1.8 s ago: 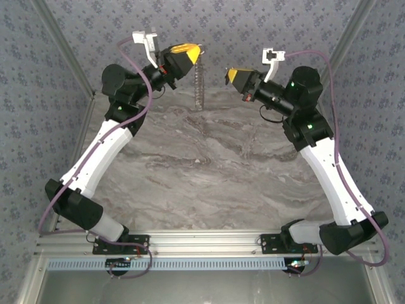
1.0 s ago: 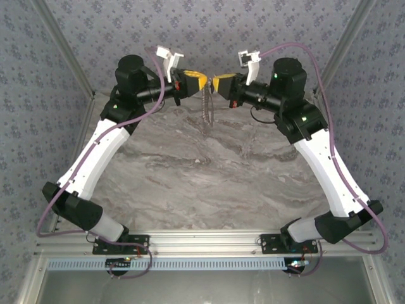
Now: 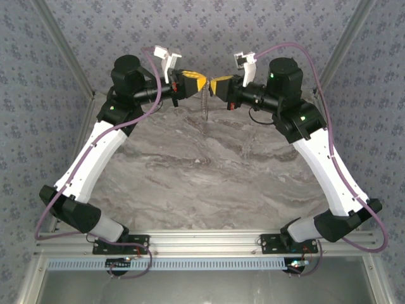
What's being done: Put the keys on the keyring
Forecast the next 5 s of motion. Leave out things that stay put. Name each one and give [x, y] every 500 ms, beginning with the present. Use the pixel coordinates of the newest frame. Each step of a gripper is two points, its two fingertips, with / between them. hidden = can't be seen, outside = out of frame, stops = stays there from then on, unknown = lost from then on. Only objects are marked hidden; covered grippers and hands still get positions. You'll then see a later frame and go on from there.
metal key holder with keyrings: [205, 101] [206, 102] [207, 102] [209, 104] [206, 104] [203, 113] [205, 123] [203, 126] [204, 125] [209, 119] [207, 116]
key with black tag: [211, 88] [210, 87] [209, 86] [212, 87] [219, 100] [226, 137] [231, 165] [234, 165] stops
robot's left gripper: [205, 79]/[205, 79] [205, 79]/[205, 79] [205, 79]/[205, 79] [205, 78]/[205, 78] [205, 79]/[205, 79] [202, 93]/[202, 93] [200, 102]/[200, 102] [200, 105]/[200, 105] [203, 103]/[203, 103] [206, 94]/[206, 94] [207, 91]/[207, 91]
robot's right gripper: [212, 83]/[213, 83] [211, 80]/[211, 80] [209, 80]/[210, 80] [215, 82]/[215, 82] [220, 91]/[220, 91] [229, 143]/[229, 143] [231, 163]/[231, 163] [228, 158]/[237, 162] [233, 92]/[238, 94] [217, 88]/[217, 90] [213, 91]/[212, 92]

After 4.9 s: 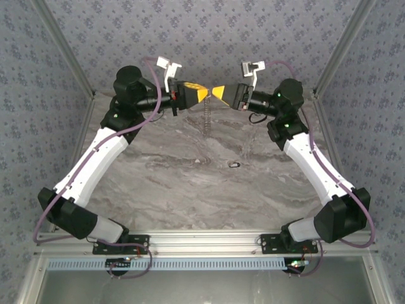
metal key holder with keyrings: [207, 117] [207, 116] [206, 115] [214, 105] [216, 101] [211, 99] [211, 97] [212, 96] stops
robot's left gripper: [206, 91]/[206, 91] [207, 92]/[207, 92] [207, 91]/[207, 91] [202, 82]/[204, 84] [200, 71]/[200, 72] [207, 74]/[208, 74] [209, 74]/[209, 74] [206, 72]/[207, 73] [200, 71]/[203, 71] [207, 74]/[209, 74] [209, 74]/[209, 74]
robot's right gripper: [213, 90]/[213, 92] [211, 91]/[210, 91] [211, 90]/[211, 90] [219, 79]/[219, 79] [218, 76]/[218, 76] [217, 72]/[217, 72] [216, 70]/[216, 70] [218, 68]/[218, 68] [219, 68]/[219, 68] [215, 69]/[215, 69] [214, 70]/[214, 70]

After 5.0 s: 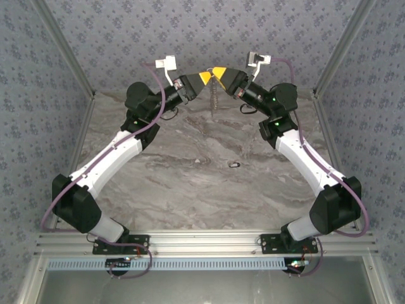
metal key holder with keyrings: [214, 96] [212, 96] [208, 104] [204, 116] [195, 120] [194, 122] [191, 122] [190, 122] [190, 122] [191, 117] [199, 104]
key with black tag: [234, 165] [234, 165] [234, 165] [234, 165] hidden hidden [234, 165] [234, 165] [232, 161] [235, 134] [245, 87]
robot's left gripper: [209, 74]/[209, 74] [209, 73]/[209, 73] [208, 82]/[208, 82] [201, 96]/[201, 96] [191, 102]/[191, 102] [185, 105]/[185, 105] [182, 103]/[182, 103] [180, 102]/[180, 102] [180, 102]/[180, 102] [187, 96]/[187, 96] [197, 80]/[197, 80]
robot's right gripper: [214, 70]/[214, 70] [214, 70]/[214, 70] [245, 80]/[245, 85] [241, 144]/[248, 150] [230, 166]/[237, 168] [227, 166]/[234, 167] [226, 163]/[231, 164] [229, 165]/[232, 165] [231, 164]/[232, 164] [242, 125]/[243, 125] [248, 82]/[248, 83]

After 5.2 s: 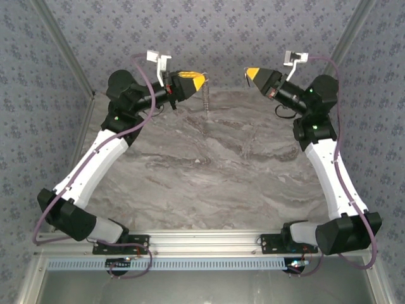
metal key holder with keyrings: [206, 98] [211, 103] [211, 103] [213, 102] [215, 101] [214, 104] [213, 107] [213, 106] [213, 105] [213, 102] [214, 99]
key with black tag: [247, 78] [230, 77] [214, 88] [215, 89] [216, 89] [217, 90] [218, 90] [217, 90] [216, 90] [216, 88] [217, 86]
robot's left gripper: [203, 78]/[203, 78] [209, 78]/[209, 78] [210, 78]/[210, 78] [212, 82]/[212, 82] [211, 81]/[211, 81] [213, 82]/[213, 82] [212, 82]/[212, 82] [213, 83]/[213, 83] [213, 83]/[213, 83] [213, 83]/[213, 83] [212, 80]/[212, 80]
robot's right gripper: [249, 71]/[249, 71] [234, 69]/[234, 69] [217, 78]/[217, 78] [217, 78]/[218, 78] [222, 79]/[222, 79] [225, 81]/[225, 81] [230, 76]/[230, 76] [230, 71]/[229, 72] [218, 85]/[218, 87] [225, 93]/[227, 95] [234, 74]/[232, 76]

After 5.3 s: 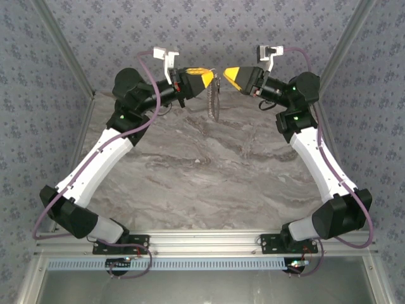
metal key holder with keyrings: [214, 98] [216, 96] [214, 91] [213, 90] [213, 89] [213, 87] [209, 87] [212, 89] [212, 84] stops
key with black tag: [218, 84] [220, 82] [219, 81] [218, 79] [217, 78] [218, 78] [220, 78] [220, 79] [216, 79] [216, 75] [216, 73]
robot's left gripper: [212, 74]/[212, 74] [214, 71]/[214, 71] [213, 67]/[213, 67] [213, 69]/[213, 69] [214, 63]/[214, 63] [212, 61]/[212, 61] [212, 62]/[212, 62] [212, 63]/[212, 63] [210, 61]/[210, 61] stops
robot's right gripper: [227, 71]/[225, 73] [222, 72]/[221, 72] [217, 73]/[217, 74] [237, 71]/[236, 72] [235, 57]/[233, 59] [221, 58]/[220, 59] [216, 59]/[216, 60] [216, 61]/[216, 62] [216, 64]/[216, 64] [215, 62]/[215, 63] [214, 60]/[214, 60]

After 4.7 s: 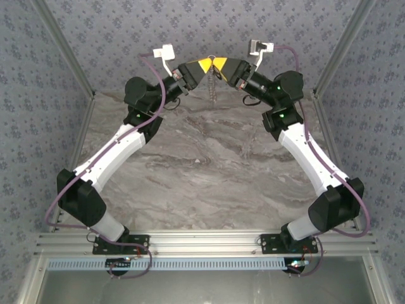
metal key holder with keyrings: [212, 84] [211, 84] [215, 93] [219, 103] [221, 108] [216, 107] [214, 109] [215, 106] [215, 101] [220, 99] [218, 98]
key with black tag: [217, 73] [216, 73] [218, 83] [221, 93] [222, 98] [223, 98] [224, 98] [223, 95] [221, 88] stops
robot's left gripper: [210, 60]/[210, 60] [209, 60]/[209, 60] [191, 58]/[193, 58] [200, 69]/[202, 71] [211, 82]/[212, 83] [216, 83]/[216, 84] [219, 85]/[220, 85] [221, 84]/[221, 84] [219, 78]/[219, 78] [219, 74]/[219, 74] [218, 72]/[218, 72]
robot's right gripper: [215, 60]/[214, 61] [214, 60]/[214, 60] [227, 68]/[227, 68] [222, 87]/[222, 87] [222, 88]/[222, 88] [222, 86]/[222, 86] [223, 86]/[223, 86] [227, 86]/[227, 87] [233, 84]/[233, 85] [223, 87]/[223, 88] [223, 87]/[223, 87]

